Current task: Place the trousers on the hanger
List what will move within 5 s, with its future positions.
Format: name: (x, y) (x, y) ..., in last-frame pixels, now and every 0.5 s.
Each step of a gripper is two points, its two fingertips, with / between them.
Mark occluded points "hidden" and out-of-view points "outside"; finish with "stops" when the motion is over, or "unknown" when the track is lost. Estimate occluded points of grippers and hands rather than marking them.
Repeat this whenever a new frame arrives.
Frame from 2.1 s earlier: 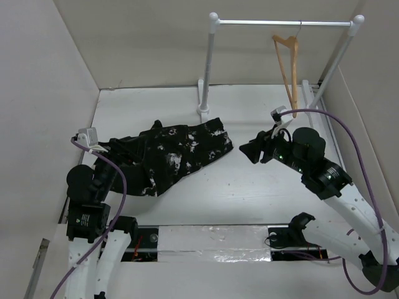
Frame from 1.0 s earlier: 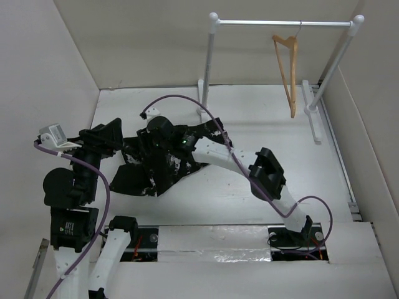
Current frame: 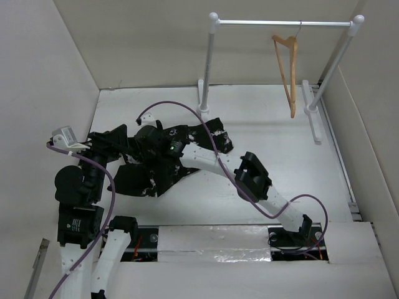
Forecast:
black and white patterned trousers: (167, 156) (167, 156) (168, 158) (178, 160) (193, 184) (196, 185) (197, 183) (222, 178) (240, 173) (238, 173) (238, 169)
robot's left gripper: (110, 128)/(123, 123) (111, 130)/(124, 124) (112, 130)/(125, 124) (133, 135)/(144, 129) (141, 137)/(151, 130) (177, 138)/(193, 136) (182, 152)/(199, 152) (178, 148)/(196, 146) (150, 166)/(168, 158) (166, 159)/(166, 159) (184, 87)/(201, 80)
robot's right gripper: (143, 149)/(152, 145) (142, 151)/(148, 148) (153, 154)/(153, 154) (229, 168)/(229, 168) (235, 194)/(250, 194) (263, 158)/(280, 167) (250, 160)/(257, 163) (289, 136)/(296, 144) (278, 138)/(288, 145) (243, 162)/(251, 162) (218, 172)/(224, 170)

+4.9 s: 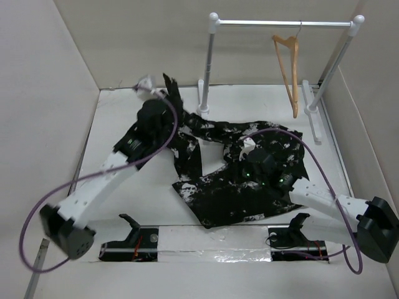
black and white patterned trousers: (238, 169) (236, 168) (236, 168) (234, 169) (222, 173) (219, 173) (219, 173) (215, 176) (211, 184) stops
robot's left gripper: (180, 102)/(182, 101) (158, 144)/(175, 136) (154, 150)/(167, 141) (148, 140)/(148, 140) (107, 155)/(115, 140) (143, 143)/(152, 134) (137, 137)/(145, 129) (136, 143)/(146, 133) (142, 159)/(152, 149) (155, 172)/(167, 164) (167, 169)/(169, 168)
robot's right gripper: (223, 172)/(225, 172) (219, 174)/(224, 172) (219, 176)/(228, 173) (225, 183)/(235, 180) (227, 182)/(233, 179) (183, 145)/(196, 139) (171, 130)/(182, 126) (178, 129)/(178, 129) (221, 143)/(221, 143) (233, 143)/(233, 143) (234, 143)/(234, 143)

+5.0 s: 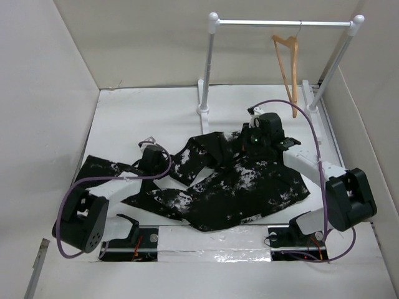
black and white patterned trousers: (211, 184) (211, 176) (209, 178) (208, 179) (208, 179) (208, 179) (208, 178) (207, 179) (204, 179) stops
wooden hanger: (288, 69) (289, 69) (288, 69) (288, 69) (289, 69) (289, 69) (289, 69) (289, 69) (288, 69) (288, 69) (296, 63)
robot's left gripper: (167, 169)/(169, 168) (127, 86)/(127, 86) (105, 171)/(107, 156) (116, 137)/(123, 124) (134, 129)/(143, 122) (136, 127)/(138, 125) (137, 104)/(137, 104) (105, 123)/(105, 123) (100, 134)/(100, 134) (96, 145)/(100, 136) (113, 117)/(118, 110)
robot's right gripper: (234, 143)/(234, 143) (217, 124)/(217, 124) (204, 145)/(204, 145) (216, 155)/(216, 155) (214, 155)/(214, 155) (214, 157)/(214, 157) (211, 150)/(211, 150) (199, 150)/(199, 150) (196, 144)/(196, 144) (223, 136)/(229, 135) (275, 137)/(287, 145)

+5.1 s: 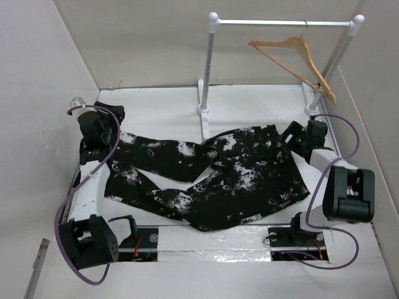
black and white patterned trousers: (204, 177) (205, 176) (210, 173) (218, 169) (215, 171) (214, 171) (215, 169) (226, 161) stops
robot's left gripper: (116, 114)/(120, 107) (120, 110)/(124, 104) (120, 125)/(127, 114) (115, 139)/(125, 128) (118, 132)/(127, 126) (120, 132)/(120, 132) (100, 117)/(100, 117) (84, 98)/(84, 98) (90, 91)/(90, 91) (104, 125)/(104, 125) (96, 98)/(97, 95)
robot's right gripper: (277, 137)/(290, 146) (275, 140)/(277, 142) (303, 135)/(304, 135) (316, 137)/(316, 138) (307, 141)/(308, 141) (306, 139)/(307, 139) (314, 139)/(314, 140) (329, 138)/(330, 139) (328, 136)/(329, 137) (327, 136)/(327, 137) (324, 136)/(324, 137)

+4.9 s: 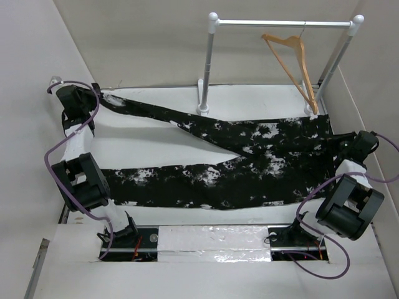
robot's left gripper: (96, 91)/(96, 91) (97, 145)/(102, 132) (116, 132)/(126, 121) (125, 136)/(134, 125) (134, 128)/(134, 128) (124, 133)/(124, 133) (123, 155)/(133, 141) (113, 144)/(118, 137) (114, 164)/(119, 156) (120, 176)/(125, 168) (122, 173)/(125, 166)
robot's right gripper: (325, 134)/(325, 135) (321, 140)/(321, 141) (317, 137)/(317, 138) (314, 131)/(314, 132) (313, 132)/(314, 133) (323, 125)/(324, 126) (326, 127)/(329, 137) (289, 129)/(289, 129) (238, 164)/(241, 164) (228, 191)/(231, 191) (221, 185)/(224, 185)

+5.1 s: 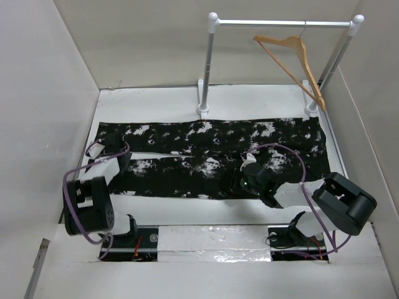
black and white patterned trousers: (218, 158) (218, 156) (218, 156) (218, 156) (219, 156) (221, 156) (222, 156) (223, 156) (223, 156) (228, 156) (231, 156)
robot's left gripper: (122, 168)/(125, 160) (109, 152)/(112, 145) (89, 185)/(93, 171) (97, 186)/(99, 176) (101, 172)/(101, 172) (102, 145)/(102, 145) (121, 142)/(121, 142) (129, 138)/(129, 138) (124, 130)/(124, 130) (122, 130)/(122, 130) (109, 135)/(109, 135)
robot's right gripper: (221, 183)/(224, 183) (220, 178)/(222, 178) (231, 182)/(234, 181) (236, 187)/(239, 186) (241, 182)/(246, 182) (273, 167)/(273, 168) (314, 168)/(317, 177) (321, 177)/(322, 191) (313, 187)/(312, 198) (314, 179)/(314, 179) (344, 172)/(344, 172)

